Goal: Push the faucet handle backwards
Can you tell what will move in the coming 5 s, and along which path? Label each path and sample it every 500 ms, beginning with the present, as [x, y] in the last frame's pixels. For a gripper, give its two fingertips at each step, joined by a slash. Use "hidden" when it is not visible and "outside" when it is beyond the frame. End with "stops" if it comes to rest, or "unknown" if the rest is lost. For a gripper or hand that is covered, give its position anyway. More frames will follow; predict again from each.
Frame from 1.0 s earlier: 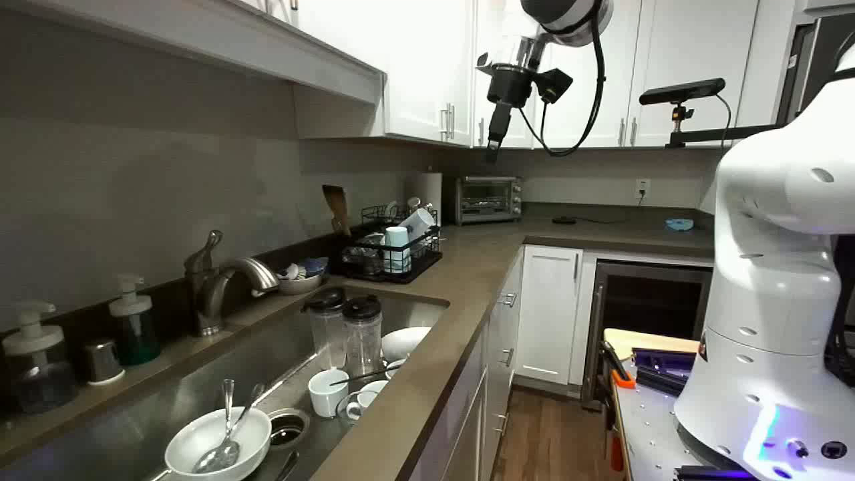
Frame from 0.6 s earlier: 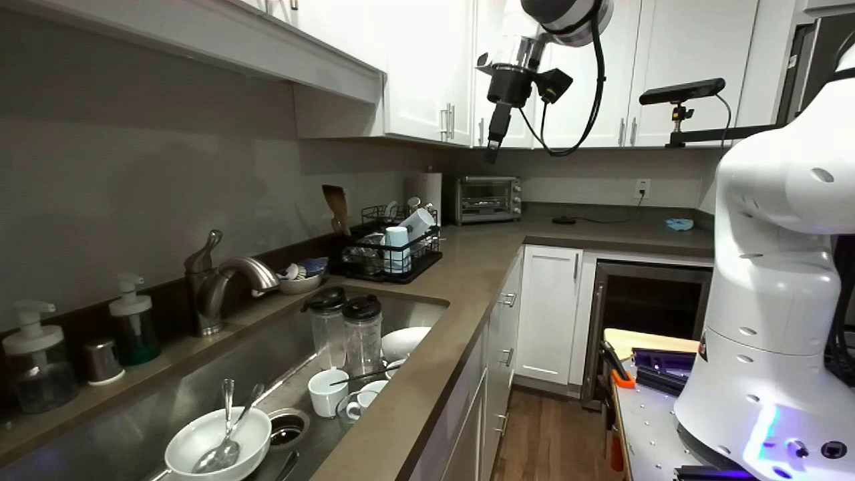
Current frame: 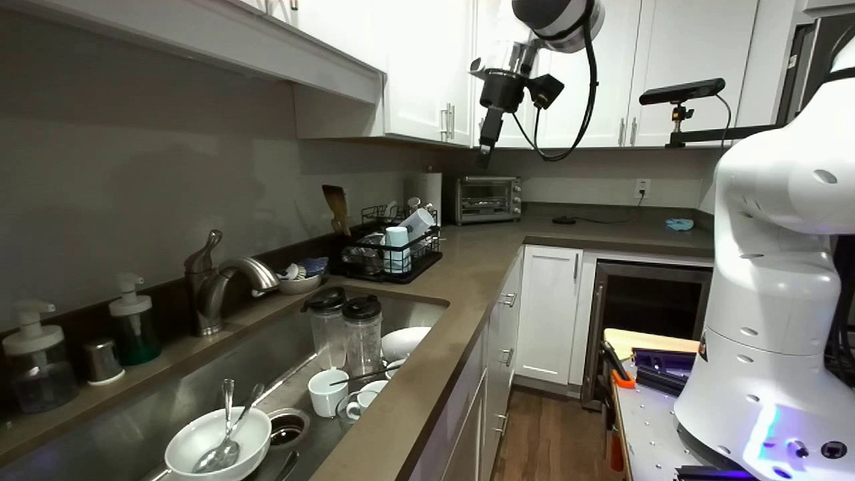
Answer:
gripper: [483, 169]/[481, 168] [441, 188]/[434, 189] [405, 203]/[396, 206] [370, 203]/[359, 212] [335, 208]/[322, 221] [298, 213]/[289, 222] [258, 224]/[257, 225] [239, 240]/[239, 241] [229, 234]/[228, 235] [227, 240]/[227, 240] [221, 246]/[221, 246]

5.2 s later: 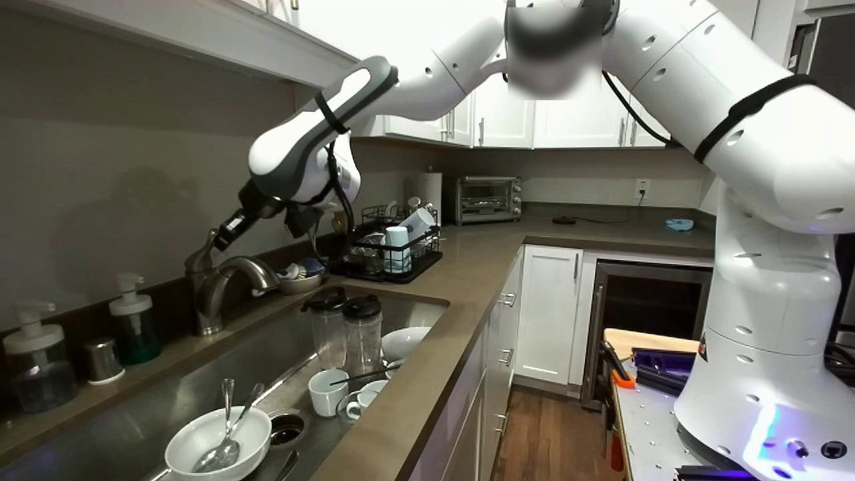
gripper: [220, 247]/[220, 247] [220, 247]/[220, 247] [220, 247]/[219, 247] [215, 244]/[215, 244] [208, 241]/[208, 241] [197, 237]/[197, 237] [196, 237]/[196, 237] [197, 237]/[197, 237] [210, 231]/[210, 231] [241, 234]/[241, 234] [273, 232]/[273, 232]

